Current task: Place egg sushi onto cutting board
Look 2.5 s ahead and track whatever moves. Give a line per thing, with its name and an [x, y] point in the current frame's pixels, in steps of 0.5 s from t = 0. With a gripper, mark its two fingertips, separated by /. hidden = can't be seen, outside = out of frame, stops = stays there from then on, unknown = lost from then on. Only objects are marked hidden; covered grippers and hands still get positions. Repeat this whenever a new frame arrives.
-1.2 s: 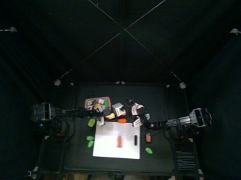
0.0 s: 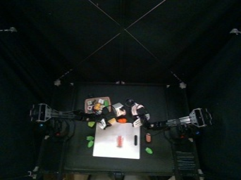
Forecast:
left gripper: [107, 126]/[108, 120] [108, 125]/[109, 120] [108, 125]/[109, 119] [109, 125]/[107, 120] [112, 131]/[108, 124] [116, 141]/[111, 135]

